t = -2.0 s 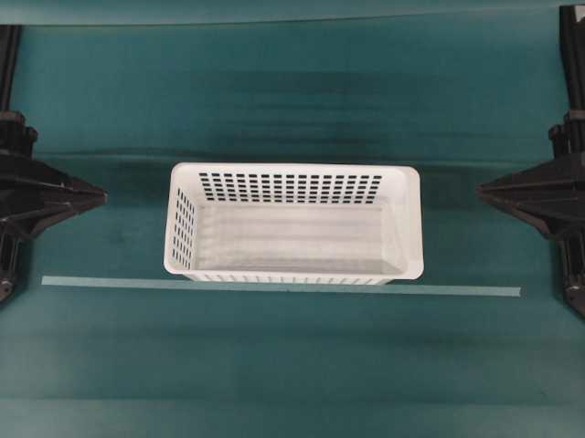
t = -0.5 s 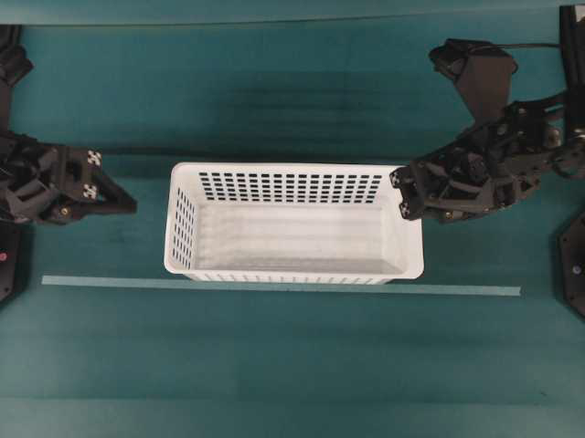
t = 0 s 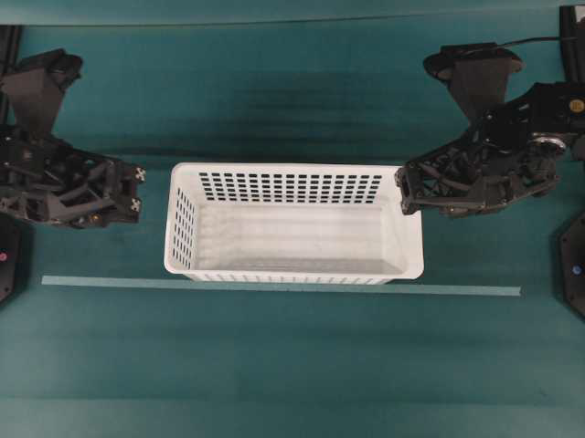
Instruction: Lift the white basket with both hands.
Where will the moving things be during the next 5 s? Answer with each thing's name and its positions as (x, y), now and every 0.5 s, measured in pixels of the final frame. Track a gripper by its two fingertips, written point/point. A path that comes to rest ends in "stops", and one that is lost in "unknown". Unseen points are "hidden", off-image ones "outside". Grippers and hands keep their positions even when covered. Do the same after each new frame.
white plastic basket: (293, 223) (293, 223) (293, 223) (293, 223) (293, 223) (293, 223) (293, 222) (293, 222) (293, 222) (294, 219) (295, 187)
robot's left gripper: (145, 213)/(145, 213) (152, 213)/(153, 213) (132, 215)/(186, 222) (156, 220)/(211, 224) (168, 225)/(222, 230) (174, 229)/(227, 233) (177, 230)/(229, 234) (198, 233)/(214, 235) (203, 235)/(209, 235) (204, 232)/(210, 232) (186, 200)/(193, 200)
robot's right gripper: (436, 207)/(438, 207) (420, 206)/(436, 204) (387, 208)/(446, 202) (377, 216)/(435, 218) (362, 224)/(418, 227) (363, 228)/(418, 231) (365, 228)/(420, 233) (375, 231)/(396, 233) (380, 232)/(391, 233) (382, 229)/(394, 230) (399, 201)/(412, 203)

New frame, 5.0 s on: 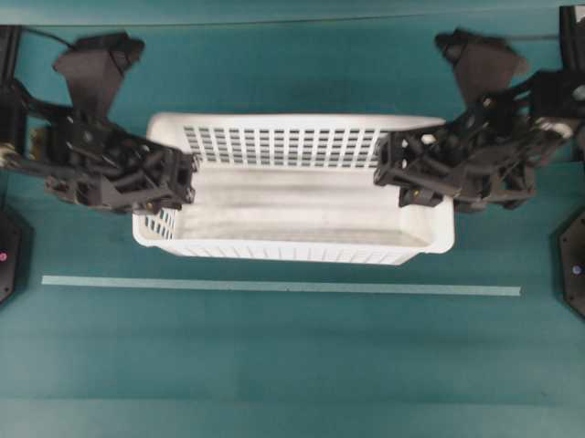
white plastic basket: (295, 187) (302, 149) (306, 116) (309, 83) (308, 68) (308, 65) (306, 85) (298, 133) (297, 171) (294, 195) (289, 211)
robot's left gripper: (186, 200)/(193, 201) (177, 165)/(184, 165) (158, 127)/(167, 127) (137, 94)/(146, 94) (134, 81)/(144, 83) (136, 81)/(146, 82) (131, 111)/(141, 113) (152, 157)/(160, 159) (168, 183)/(175, 185) (172, 202)/(178, 204) (178, 214)/(184, 215)
robot's right gripper: (399, 201)/(412, 203) (430, 170)/(446, 172) (450, 117)/(468, 116) (467, 87)/(487, 85) (478, 81)/(499, 79) (479, 73)/(500, 72) (470, 90)/(491, 87) (430, 152)/(446, 150) (416, 191)/(430, 190) (401, 214)/(414, 213) (392, 231)/(405, 230)

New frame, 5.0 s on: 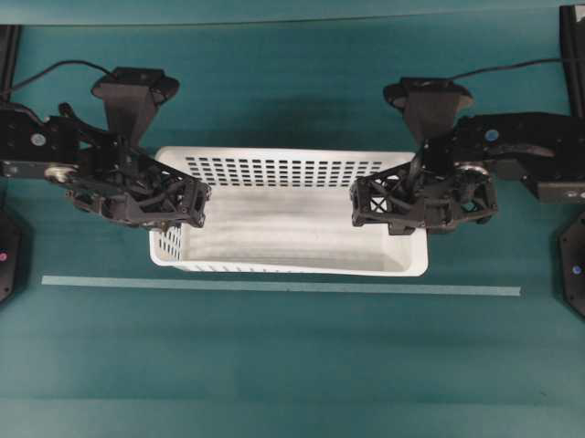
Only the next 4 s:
white plastic basket: (289, 211) (293, 220) (295, 226) stops
robot's left gripper: (178, 214)/(184, 214) (192, 221)/(196, 221) (196, 226)/(200, 227) (196, 225)/(200, 226) (194, 226)/(198, 227) (192, 229)/(206, 231) (177, 227)/(228, 237) (173, 225)/(225, 236) (151, 212)/(204, 223)
robot's right gripper: (392, 230)/(405, 229) (393, 241)/(405, 240) (392, 245)/(404, 244) (389, 245)/(401, 244) (384, 245)/(396, 244) (370, 248)/(397, 245) (351, 249)/(405, 243) (365, 241)/(419, 237) (380, 207)/(437, 202)

